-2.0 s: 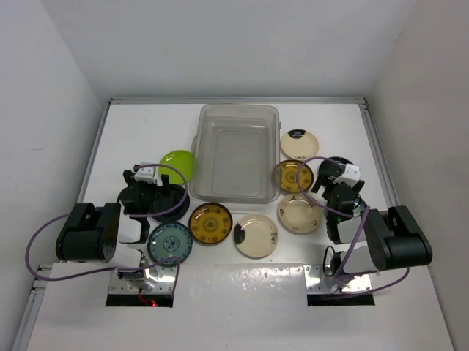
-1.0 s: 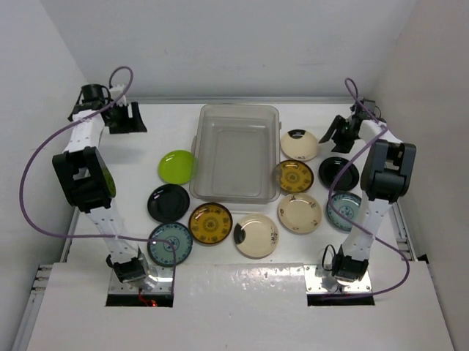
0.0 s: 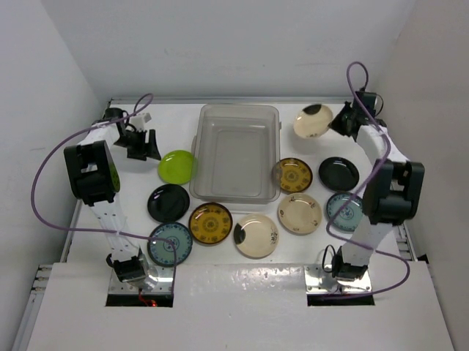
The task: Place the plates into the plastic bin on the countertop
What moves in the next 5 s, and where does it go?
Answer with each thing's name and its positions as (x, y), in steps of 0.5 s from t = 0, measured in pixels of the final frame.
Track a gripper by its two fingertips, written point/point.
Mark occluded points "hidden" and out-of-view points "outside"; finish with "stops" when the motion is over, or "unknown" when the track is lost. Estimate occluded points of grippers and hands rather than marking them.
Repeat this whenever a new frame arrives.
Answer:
cream plate with black patch: (313, 121) (262, 116) (242, 165) (243, 165) (243, 165) hidden hidden hidden hidden hidden hidden
lime green plate: (178, 167) (178, 167) (180, 165) (184, 96) (237, 153) (242, 162) stops
black plate: (339, 174) (339, 174) (339, 174) (339, 174) (339, 174) (339, 174) (340, 160) (329, 135) (257, 144) (242, 162) (243, 163)
robot's left gripper: (148, 159)/(161, 159) (161, 167)/(170, 168) (165, 160)/(165, 160) (169, 89)/(169, 89) (226, 141)/(226, 141) (220, 145)/(228, 149) (208, 130)/(218, 135) (147, 135)/(161, 139) (144, 180)/(157, 181) (145, 189)/(157, 191) (154, 199)/(159, 199)
robot's right gripper: (330, 125)/(331, 126) (279, 119)/(280, 119) (247, 152)/(264, 154) (309, 129)/(321, 136) (355, 176)/(367, 193) (352, 178)/(359, 189) (353, 180)/(353, 181) (357, 135)/(358, 135) (266, 146)/(266, 146) (250, 155)/(265, 155) (254, 141)/(272, 139)

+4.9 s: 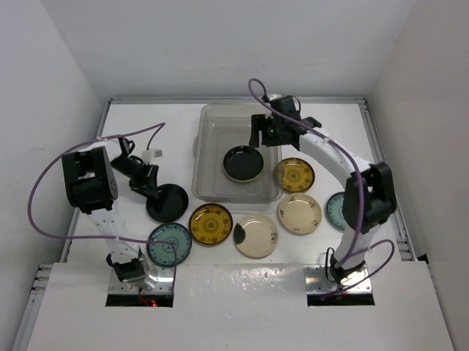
glossy black plate: (167, 203) (174, 206) (163, 163) (170, 117) (221, 128) (240, 158) (243, 165) stops
yellow patterned plate: (295, 175) (295, 175) (295, 175) (295, 175) (295, 175) (295, 175) (295, 175) (301, 168) (310, 129) (240, 162) (242, 165)
robot's left gripper: (153, 198)/(159, 198) (159, 204)/(159, 204) (146, 156)/(146, 156) (148, 110)/(148, 110) (219, 123)/(219, 123) (231, 151)/(231, 151) (224, 153)/(230, 157) (203, 124)/(213, 130) (148, 133)/(160, 137) (149, 204)/(158, 209) (154, 218)/(162, 227)
robot's right gripper: (252, 143)/(269, 141) (279, 149)/(297, 150) (309, 152)/(326, 158) (326, 154)/(342, 163) (329, 162)/(344, 172) (322, 175)/(338, 186) (308, 179)/(318, 188) (313, 176)/(314, 176) (324, 126)/(325, 127) (258, 159)/(259, 159) (251, 155)/(267, 155)

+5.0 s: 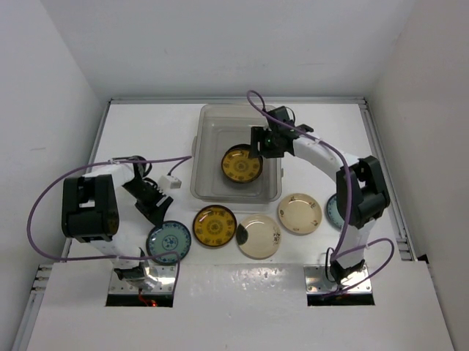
blue patterned plate: (169, 242) (170, 244) (172, 246) (170, 216) (166, 168) (204, 133) (235, 146) (243, 162) stops
beige floral plate: (300, 214) (300, 214) (300, 214) (300, 214) (300, 214) (300, 214) (299, 213) (302, 201) (320, 167) (277, 150) (247, 158)
robot's left gripper: (154, 218)/(162, 227) (155, 221)/(161, 229) (164, 234)/(165, 235) (159, 203)/(159, 203) (153, 162)/(153, 162) (168, 103)/(168, 103) (228, 146)/(228, 146) (221, 146)/(229, 151) (209, 133)/(219, 139) (150, 116)/(163, 119) (140, 130)/(153, 132)
robot's right gripper: (251, 156)/(266, 156) (258, 146)/(275, 145) (278, 155)/(296, 155) (302, 167)/(320, 171) (309, 184)/(326, 190) (313, 202)/(329, 215) (308, 218)/(320, 232) (311, 217)/(313, 220) (335, 197)/(335, 198) (295, 140)/(295, 140) (256, 156)/(269, 159)

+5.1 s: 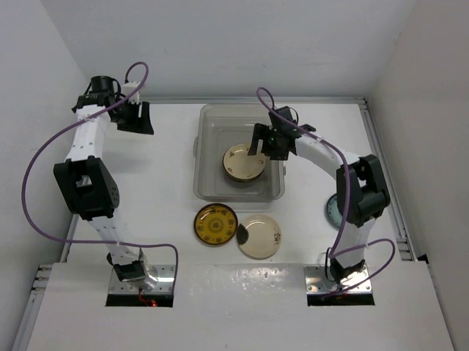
blue patterned plate: (347, 211) (347, 211) (347, 211) (334, 181) (301, 125) (249, 157) (244, 160) stops
robot's left gripper: (140, 130)/(153, 132) (139, 134)/(153, 137) (136, 136)/(149, 138) (135, 136)/(148, 138) (135, 136)/(148, 137) (134, 139)/(148, 140) (134, 139)/(148, 141) (139, 134)/(153, 137) (140, 139)/(154, 142) (138, 140)/(153, 144) (139, 143)/(154, 147)
robot's right gripper: (251, 153)/(271, 157) (356, 189)/(368, 210) (357, 215)/(362, 235) (347, 201)/(347, 202) (313, 130)/(314, 131) (267, 154)/(269, 154) (254, 156)/(275, 157) (283, 217)/(299, 218) (277, 231)/(289, 234) (275, 230)/(283, 232) (278, 233)/(278, 233)

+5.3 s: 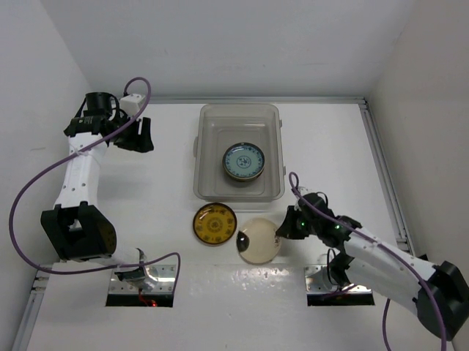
cream plate with black patch: (259, 241) (253, 216) (248, 185) (244, 159) stops
yellow patterned plate: (215, 223) (215, 223) (215, 223) (215, 223) (215, 223) (209, 228) (226, 184) (244, 154) (244, 159) stops
robot's left gripper: (138, 143)/(153, 147) (139, 145)/(154, 149) (136, 151)/(151, 154) (136, 151)/(151, 154) (135, 150)/(150, 153) (135, 152)/(150, 156) stops
robot's right gripper: (277, 233)/(277, 233) (265, 181)/(265, 181) (260, 154)/(261, 154) (249, 170)/(257, 169) (236, 230)/(247, 228) (229, 223)/(231, 223) (217, 202)/(218, 202) (264, 150)/(265, 151) (254, 151)/(277, 153) (351, 165)/(378, 182) (361, 173)/(388, 192)

